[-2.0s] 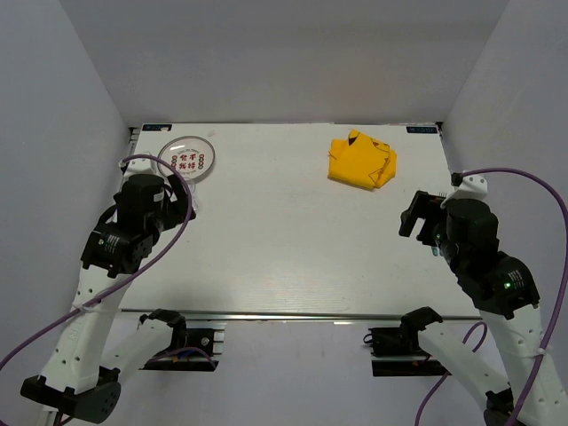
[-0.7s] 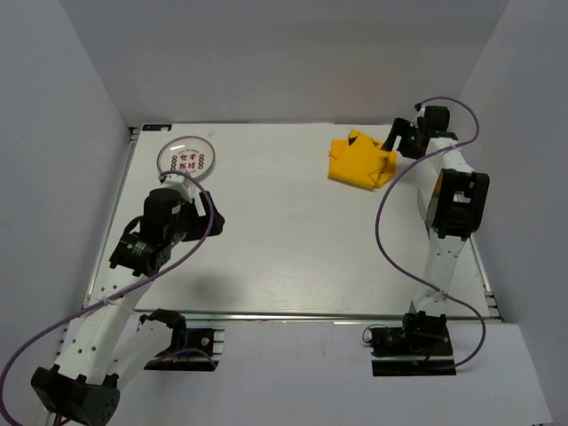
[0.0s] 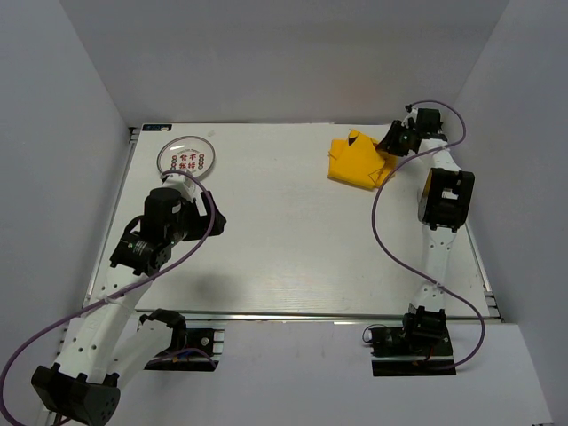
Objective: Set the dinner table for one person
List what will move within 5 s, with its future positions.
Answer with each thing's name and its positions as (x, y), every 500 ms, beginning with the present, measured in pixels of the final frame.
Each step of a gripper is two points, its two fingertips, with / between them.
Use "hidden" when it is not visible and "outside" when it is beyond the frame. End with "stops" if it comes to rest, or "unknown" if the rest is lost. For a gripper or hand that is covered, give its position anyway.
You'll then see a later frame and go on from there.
yellow Pikachu placemat: (362, 161) (355, 170) (342, 192) (338, 199) (338, 199) (338, 199) (336, 199) (336, 199) (335, 196) (325, 184) (316, 203)
robot's left gripper: (196, 223)/(224, 219) (196, 222)/(224, 218) (194, 223)/(223, 218) (222, 227)/(247, 220) (273, 201)/(294, 195) (300, 204)/(308, 202) (301, 202)/(301, 202) (302, 197)/(302, 197) (303, 200)/(303, 200) (259, 148)/(259, 148) (202, 134)/(202, 134)
robot's right gripper: (377, 148)/(383, 150) (370, 142)/(370, 142) (320, 230)/(330, 229) (337, 214)/(356, 217) (346, 247)/(362, 261) (347, 245)/(363, 258) (341, 246)/(356, 259) (334, 238)/(342, 248) (336, 238)/(336, 238) (391, 176)/(391, 176) (453, 177)/(453, 177)

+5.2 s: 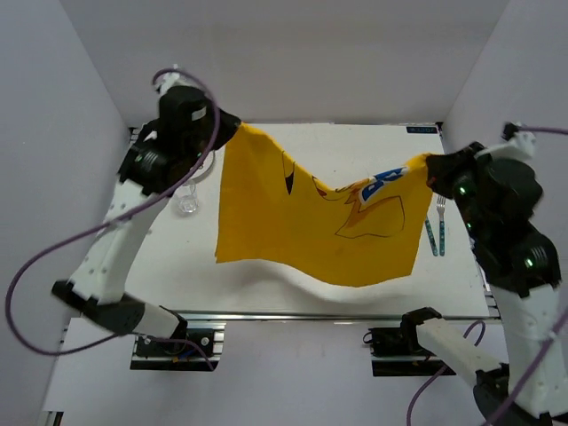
yellow Pikachu placemat: (312, 218) (324, 175) (309, 172) (296, 185) (297, 184) (299, 181) (304, 175) stops
robot's left gripper: (236, 118)/(236, 118) (238, 84)/(238, 84) (217, 201)/(238, 185) (226, 171)/(251, 157) (237, 210)/(261, 202) (249, 215)/(273, 207) (256, 210)/(279, 202) (256, 210)/(279, 201) (254, 218)/(277, 209) (253, 223)/(276, 214) (253, 224)/(279, 215)
robot's right gripper: (430, 156)/(430, 156) (404, 96)/(404, 96) (379, 192)/(403, 201) (361, 175)/(385, 183) (331, 211)/(356, 213) (343, 204)/(367, 208) (350, 193)/(374, 196) stops

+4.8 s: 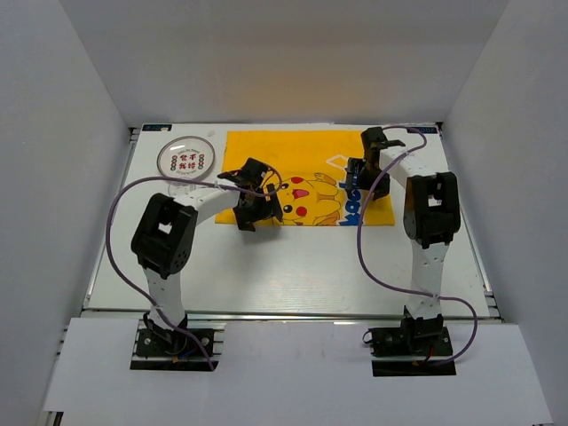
white plate with red characters: (186, 158) (186, 158) (186, 158) (186, 158) (186, 158) (186, 158) (187, 156) (189, 150) (201, 123) (254, 112) (310, 169)
robot's left gripper: (255, 229)/(280, 220) (252, 213)/(278, 204) (231, 182)/(259, 173) (183, 144)/(206, 127) (143, 158)/(161, 137) (157, 185)/(169, 164) (166, 177)/(168, 172) (170, 166)/(171, 164) (168, 136)/(168, 134) (228, 120)/(229, 119) (284, 170)/(285, 169)
robot's right gripper: (349, 195)/(373, 199) (349, 193)/(373, 196) (345, 191)/(368, 193) (345, 169)/(370, 169) (333, 211)/(351, 205) (332, 232)/(341, 220) (331, 235)/(339, 223) (329, 234)/(338, 223) (331, 237)/(340, 227) (339, 228)/(355, 222) (351, 235)/(369, 229)

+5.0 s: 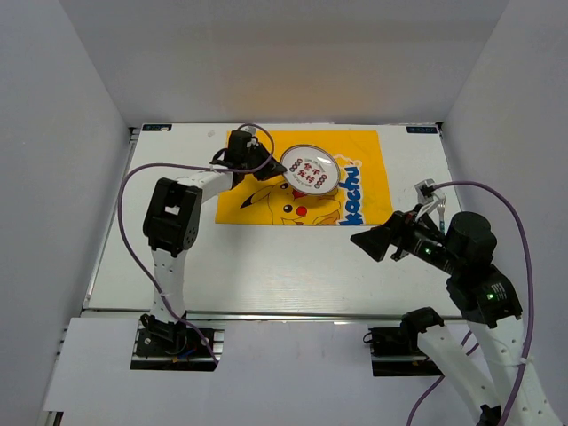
clear drinking glass: hidden hidden hidden (185, 196) (185, 196) (186, 195) (191, 193) (249, 191) (269, 200) stops
robot's left gripper: (284, 170)/(285, 169) (284, 171)/(285, 170) (275, 184)/(290, 170) (248, 161)/(269, 144) (165, 195)/(181, 174) (162, 208)/(175, 192) (178, 198)/(178, 198) (238, 197)/(238, 197) (254, 203)/(254, 203) (255, 204)/(257, 203) (245, 188)/(263, 182)
robot's right gripper: (351, 235)/(369, 229) (351, 241)/(369, 235) (349, 242)/(367, 235) (347, 240)/(365, 234) (343, 240)/(360, 236) (342, 241)/(359, 236) (333, 231)/(352, 229) (290, 177)/(317, 174) (271, 195)/(297, 189) (280, 197)/(280, 197) (281, 197)/(282, 197)

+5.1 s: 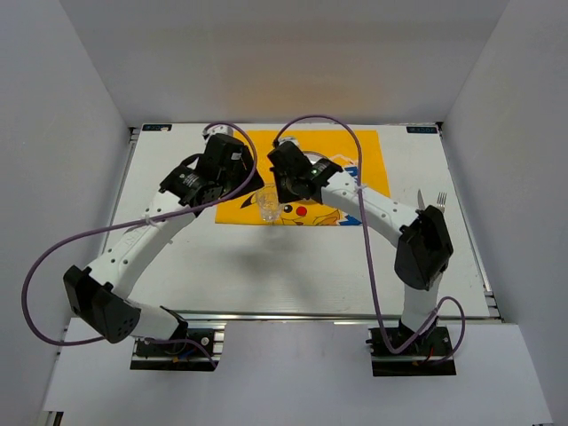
clear drinking glass: (270, 203) (321, 143) (361, 132) stops
robot's left gripper: (241, 189)/(261, 181) (208, 209)/(238, 198) (206, 232)/(236, 225) (212, 239)/(241, 233) (213, 242)/(242, 236) (212, 242)/(241, 236) (206, 238)/(236, 235) (212, 236)/(242, 235) (216, 237)/(245, 237) stops
robot's right gripper: (284, 196)/(284, 196) (343, 135)/(343, 135) (376, 130)/(377, 130) (373, 131)/(373, 131) (373, 128)/(377, 129) (365, 118)/(388, 124) (393, 177)/(418, 186) (413, 205)/(439, 216) (414, 217)/(439, 225) (415, 222)/(432, 227) (422, 225)/(422, 225)

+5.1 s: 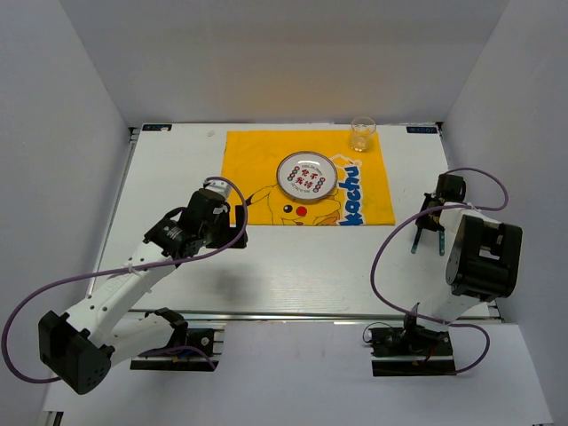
knife with teal handle: (421, 222) (385, 197) (370, 178) (372, 182) (373, 186) stops
fork with teal handle: (441, 224) hidden hidden hidden hidden hidden hidden (441, 224) (440, 222) (435, 216) (423, 207)
robot's left gripper: (217, 236)/(246, 238) (214, 235)/(243, 235) (212, 234)/(242, 234) (212, 235)/(242, 235) (213, 235)/(242, 235) (213, 235)/(242, 235) (212, 234)/(242, 234) (218, 237)/(247, 238) (219, 238)/(248, 239) (218, 237)/(247, 238) (200, 234)/(231, 229)
robot's right gripper: (421, 225)/(421, 225) (377, 189)/(378, 190) (370, 182)/(371, 182) (374, 188)/(375, 188) (374, 190)/(375, 190) (369, 189)/(380, 190) (405, 182)/(430, 190) (423, 218)/(448, 230) (427, 228)/(446, 239) (434, 229)/(434, 229) (409, 203)/(411, 203)

